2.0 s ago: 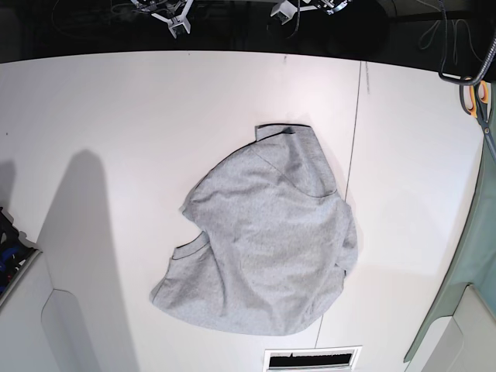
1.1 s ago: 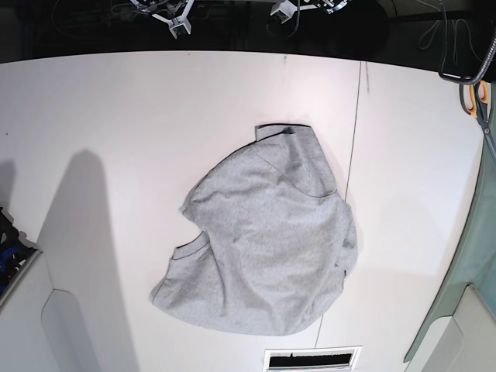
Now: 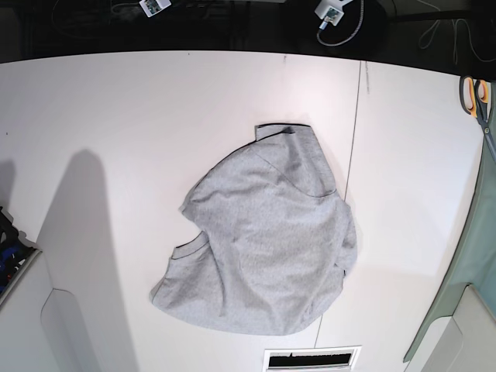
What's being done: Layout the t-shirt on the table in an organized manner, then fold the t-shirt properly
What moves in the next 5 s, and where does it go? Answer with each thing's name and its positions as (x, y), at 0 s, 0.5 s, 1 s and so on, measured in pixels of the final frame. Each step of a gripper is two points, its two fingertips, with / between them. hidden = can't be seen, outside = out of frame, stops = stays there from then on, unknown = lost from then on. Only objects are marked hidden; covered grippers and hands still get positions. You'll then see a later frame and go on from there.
grey t-shirt: (265, 240) (265, 240) (265, 240) (266, 241) (267, 241) (270, 239) (268, 230) (247, 170) stops
robot's left gripper: outside (341, 58)/(329, 49) (361, 126)/(339, 111) (349, 158)/(329, 150) (321, 153)/(301, 148) (333, 164)/(331, 163) (386, 191)/(385, 190) (374, 128)/(373, 127) (380, 133)/(369, 119) (380, 133)/(369, 119) (383, 137)/(366, 116)
robot's right gripper: outside (191, 56)/(188, 59) (156, 186)/(132, 186) (203, 222)/(182, 218) (218, 219)/(197, 215) (220, 229)/(218, 229) (204, 202)/(202, 203) (194, 102)/(193, 103) (181, 143)/(157, 150) (94, 194)/(71, 189) (132, 209)/(116, 200)

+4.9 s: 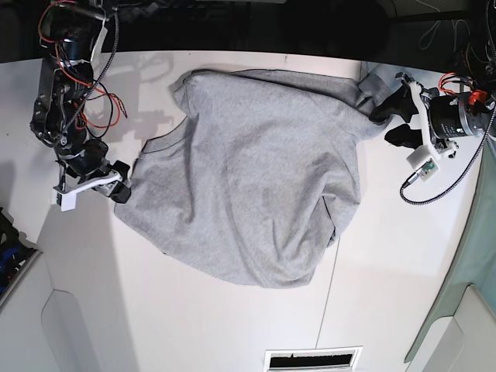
grey t-shirt: (248, 171) (250, 173) (248, 180) (245, 181) (244, 181) (248, 181) (243, 189) (252, 186) (256, 186) (257, 191) (240, 193)
robot's left gripper: (383, 137)/(366, 116) (373, 133)/(373, 132) (372, 108)/(371, 108) (355, 103)/(351, 98) (334, 120)/(316, 105) (311, 95)/(302, 90) (343, 147)/(342, 146) (391, 174)/(390, 174) (348, 183)/(335, 175) (300, 160)/(291, 157) (313, 158)/(308, 156)
robot's right gripper: (128, 204)/(111, 195) (132, 234)/(131, 234) (97, 323)/(97, 323) (115, 191)/(97, 187) (93, 236)/(75, 227) (152, 235)/(151, 235) (121, 220)/(120, 220) (116, 173)/(104, 172) (105, 207)/(86, 198) (163, 197)/(162, 196) (102, 260)/(101, 260)

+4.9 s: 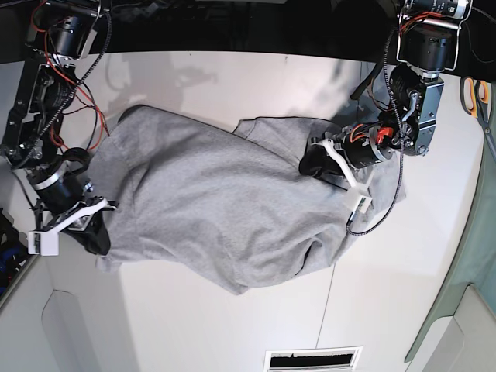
grey t-shirt: (240, 195) (240, 186) (240, 178) (238, 172) (235, 168) (233, 163) (234, 157) (235, 156) (237, 158) (232, 164) (223, 174)
robot's left gripper: (309, 158)/(303, 156) (313, 158)/(307, 156) (334, 148)/(327, 145) (332, 121)/(325, 115) (330, 116)/(329, 115) (350, 166)/(350, 166) (348, 190)/(346, 189) (346, 181)/(338, 177) (313, 142)/(311, 142) (349, 204)/(347, 204) (360, 219)/(359, 219)
robot's right gripper: (112, 252)/(111, 252) (123, 220)/(100, 220) (106, 194)/(86, 188) (156, 254)/(133, 253) (174, 225)/(173, 225) (143, 176)/(141, 176) (171, 164)/(163, 164) (137, 248)/(118, 244) (182, 222)/(181, 222) (127, 246)/(126, 246) (127, 235)/(108, 232)

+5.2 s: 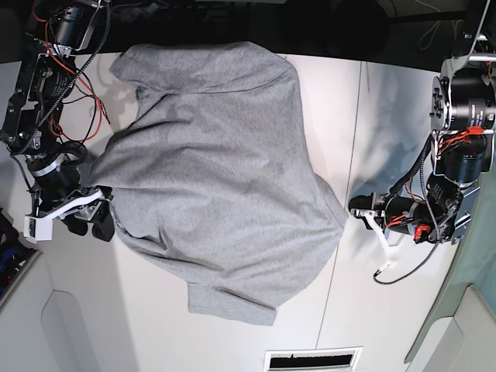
grey t-shirt: (219, 178) (222, 178) (229, 177) (195, 190) (203, 188) (201, 188) (205, 193) (226, 209) (243, 200) stops
robot's left gripper: (348, 209)/(347, 209) (312, 179)/(312, 179) (314, 176)/(306, 176) (329, 179)/(321, 179) (336, 196)/(328, 194) (308, 175)/(299, 171) (297, 155)/(296, 155) (338, 162)/(337, 161) (378, 162)/(377, 162) (374, 170)/(363, 165) (351, 182)/(340, 175)
robot's right gripper: (111, 242)/(89, 237) (130, 241)/(110, 234) (144, 234)/(142, 234) (94, 291)/(66, 285) (81, 229)/(54, 219) (77, 207)/(53, 194) (80, 209)/(78, 208) (44, 270)/(43, 269) (6, 251)/outside (70, 181)/(55, 172) (65, 218)/(51, 210)

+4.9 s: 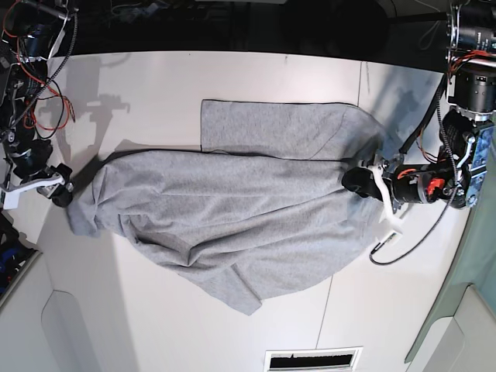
grey t-shirt: (241, 199) (236, 197) (231, 194) (224, 188) (224, 183) (221, 185) (212, 189) (203, 193) (196, 195) stops
robot's left gripper: (352, 186)/(341, 179) (352, 178)/(341, 172) (356, 177)/(344, 171) (356, 176)/(344, 170) (343, 170)/(332, 165) (323, 161)/(312, 156) (313, 162)/(302, 157) (315, 160)/(304, 154) (329, 167)/(318, 162) (362, 173)/(351, 169) (359, 154)/(348, 151)
robot's right gripper: (68, 208)/(55, 199) (101, 212)/(84, 206) (72, 211)/(71, 211) (36, 141)/(31, 138) (52, 200)/(32, 189) (86, 175)/(63, 173) (69, 196)/(68, 196) (43, 306)/(28, 303) (50, 212)/(28, 204) (14, 164)/outside (38, 174)/(23, 160)

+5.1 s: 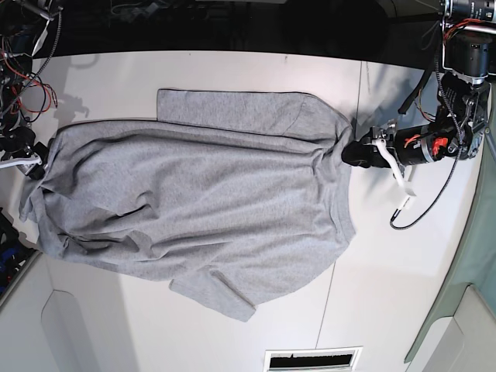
grey t-shirt: (194, 195) (194, 195) (194, 195) (194, 195) (189, 192) (182, 184) (181, 182) (179, 184) (178, 185) stops
robot's left gripper: (351, 153)/(340, 149) (345, 152)/(337, 149) (345, 152)/(337, 149) (345, 152)/(338, 149) (353, 149)/(352, 149) (365, 152)/(363, 151) (361, 157)/(359, 156) (360, 195)/(354, 193) (369, 197)/(362, 194) (371, 208)/(361, 205) (321, 152)/(319, 151)
robot's right gripper: (41, 180)/(27, 168) (41, 185)/(32, 177) (43, 209)/(31, 198) (39, 182)/(32, 177) outside (19, 126)/(9, 118) (16, 169)/(11, 165) (30, 169)/(30, 169) (38, 170)/(38, 170) (41, 197)/(41, 197) (80, 220)/(80, 219)

